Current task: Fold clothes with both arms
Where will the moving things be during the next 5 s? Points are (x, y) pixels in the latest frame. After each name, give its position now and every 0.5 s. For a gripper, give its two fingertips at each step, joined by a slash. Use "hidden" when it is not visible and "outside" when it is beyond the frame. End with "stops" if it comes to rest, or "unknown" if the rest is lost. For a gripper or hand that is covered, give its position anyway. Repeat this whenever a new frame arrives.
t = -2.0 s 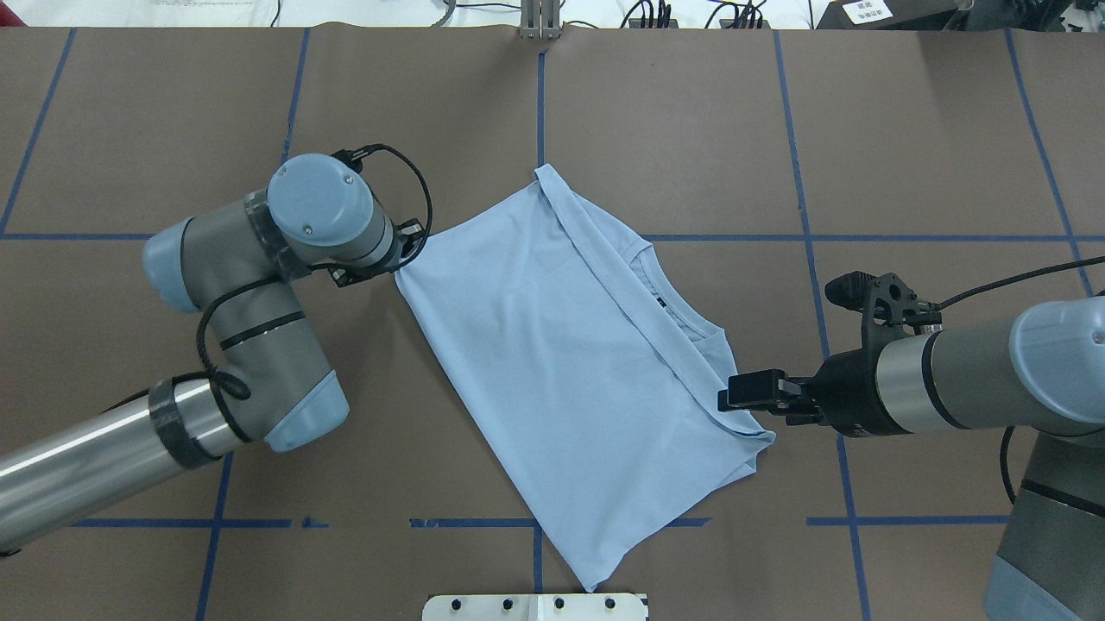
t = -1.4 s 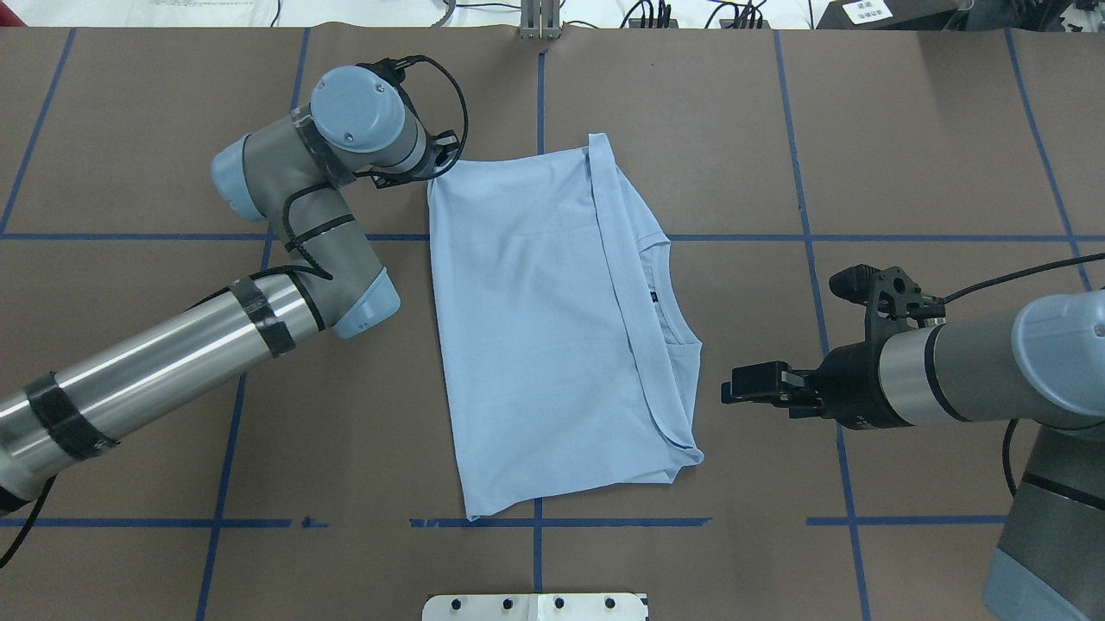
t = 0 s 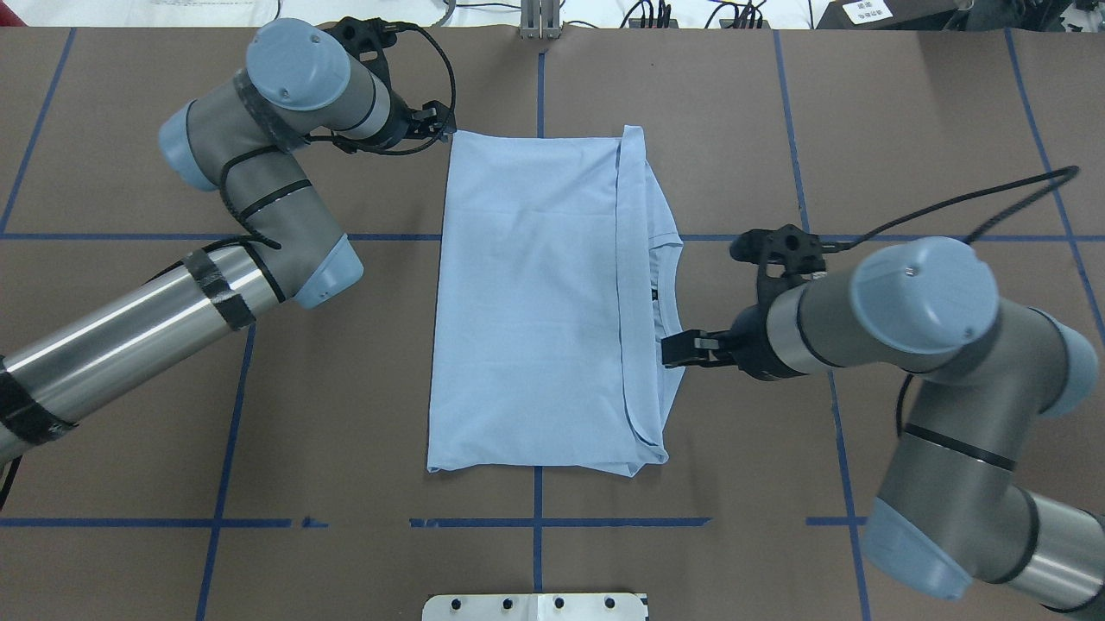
light blue T-shirt: (551, 304) (551, 304) (551, 304) (551, 304) (551, 304) (551, 304) (573, 311) (598, 319) (610, 323) stops
robot's left gripper: (386, 145)/(444, 134) (350, 165)/(415, 155) (348, 180)/(414, 170) (354, 188)/(419, 179) (356, 188)/(421, 178) (361, 193)/(426, 184) (374, 205)/(438, 197) (376, 208)/(441, 200) (379, 213)/(444, 205) (395, 243)/(458, 230) (452, 400)/(512, 367)
robot's right gripper: (674, 361)/(740, 363) (615, 368)/(681, 353) (615, 401)/(677, 379) (625, 420)/(686, 396) (631, 426)/(691, 403) (646, 413)/(705, 390) (695, 401)/(754, 376) (745, 401)/(804, 375) (760, 371)/(820, 344) (727, 332)/(789, 307) (704, 320)/(769, 295)

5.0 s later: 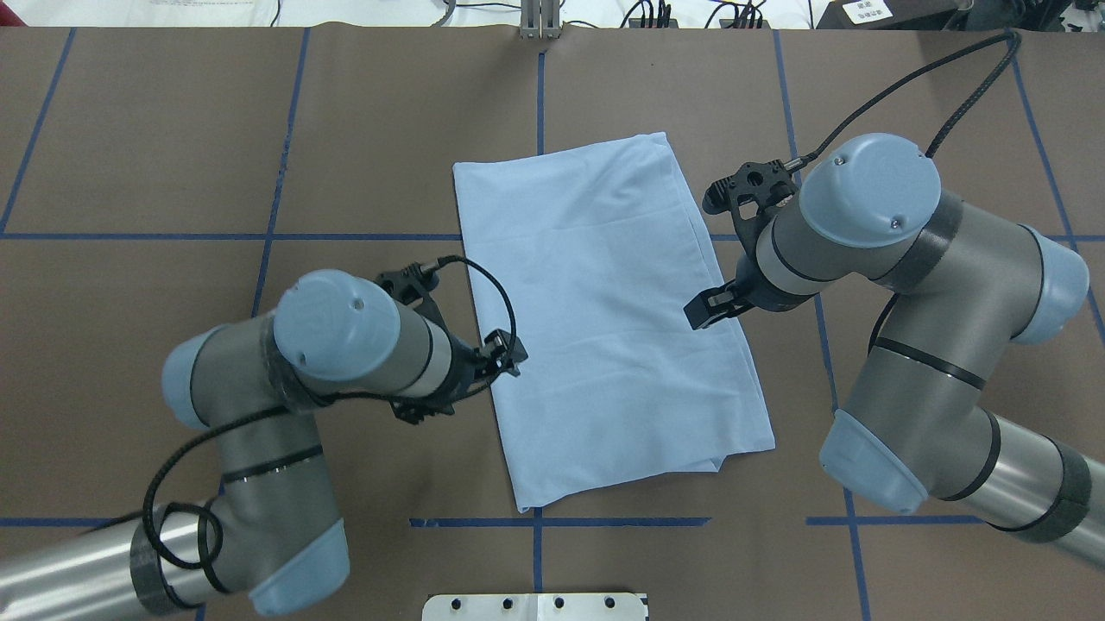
light blue T-shirt: (610, 323) (610, 323) (610, 323) (610, 323) (610, 323) (610, 323) (602, 316) (591, 317) (580, 321) stops
robot's left gripper: (452, 400)/(512, 367) (486, 511)/(540, 477) (495, 514)/(546, 482) (503, 507)/(553, 476) (513, 501)/(551, 477) (535, 488)/(537, 487) (514, 461)/(516, 459) (482, 461)/(484, 460) (471, 465)/(474, 464) stops
robot's right gripper: (704, 320)/(769, 295) (702, 317)/(768, 291) (706, 312)/(772, 287) (708, 310)/(774, 285) (710, 309)/(776, 285) (712, 310)/(778, 286) (698, 326)/(767, 311) (665, 368)/(737, 368) (637, 411)/(708, 432) (628, 441)/(690, 473) (649, 448)/(709, 481)

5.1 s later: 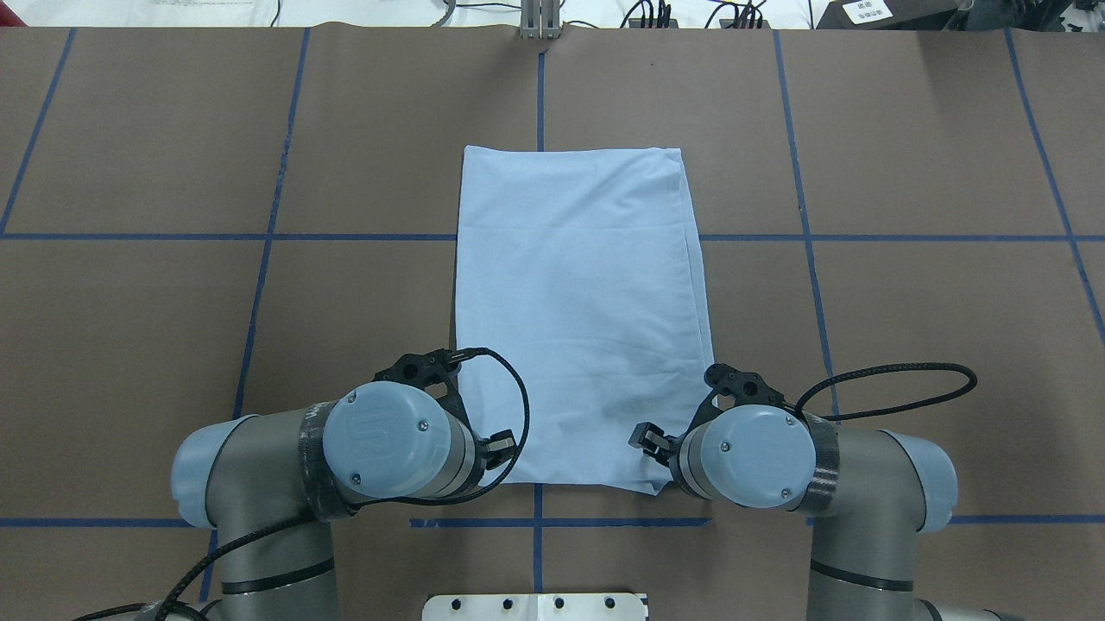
light blue T-shirt: (580, 321) (581, 322) (582, 323) (583, 326) (582, 323) (577, 329) (569, 334) (560, 340) (551, 345) (553, 328) (552, 313)
robot's left gripper: (475, 467)/(477, 466) (475, 467)/(478, 466) (476, 467)/(478, 466) (477, 466)/(480, 465) (477, 465)/(479, 464) (473, 469)/(476, 468) (457, 515)/(460, 514) (420, 552)/(423, 551) (410, 447)/(413, 447) (430, 339)/(432, 338) (434, 270)/(437, 269)
robot's right gripper: (651, 449)/(711, 482) (651, 454)/(711, 487) (660, 461)/(699, 482) (672, 467)/(680, 471) (663, 448)/(666, 450) (650, 444)/(654, 446) (642, 493)/(646, 496) (636, 509)/(640, 511) (634, 402)/(638, 404) (628, 305)/(631, 308) (626, 267)/(630, 270)

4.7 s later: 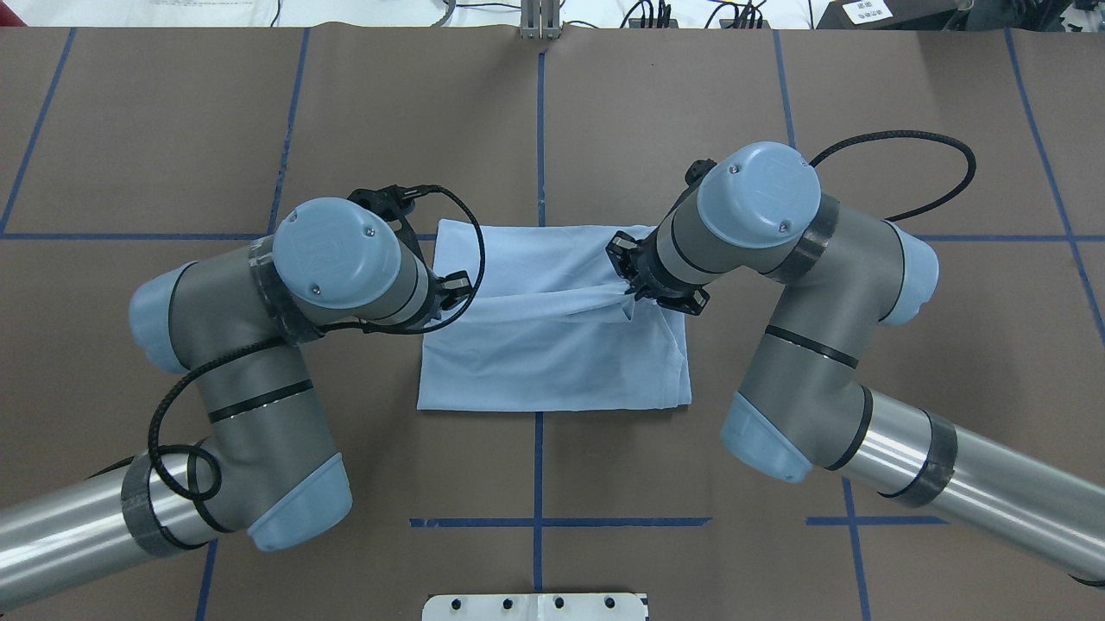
robot's left gripper: (432, 313)/(435, 312) (437, 226)/(441, 225) (388, 179)/(442, 161) (351, 164)/(413, 149) (315, 178)/(381, 165) (310, 187)/(377, 174) (310, 190)/(377, 178) (317, 189)/(383, 176) (316, 191)/(384, 178) (208, 151)/(280, 151) outside/(36, 117)
robot's right gripper: (632, 290)/(635, 293) (620, 239)/(625, 243) (633, 167)/(680, 197) (627, 160)/(685, 187) (603, 210)/(664, 225) (611, 246)/(672, 248) (626, 258)/(686, 252) (664, 226)/(724, 218) (717, 178)/(779, 168) (862, 128)/(925, 117) (1046, 145)/outside

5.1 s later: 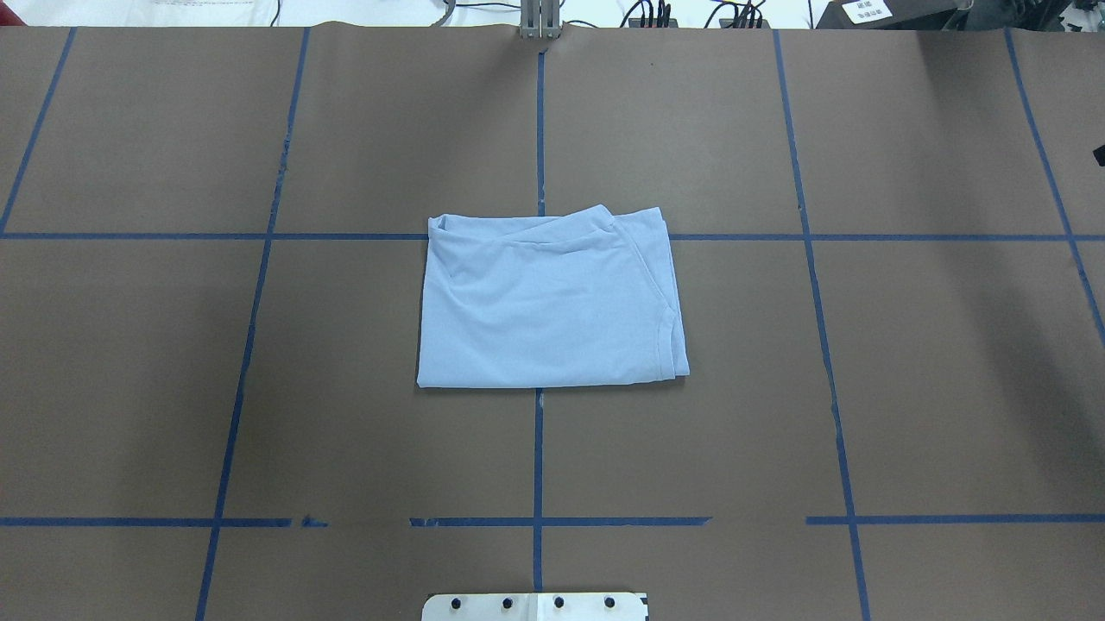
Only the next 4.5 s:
robot's right gripper: (1096, 160)/outside outside outside outside outside outside stops

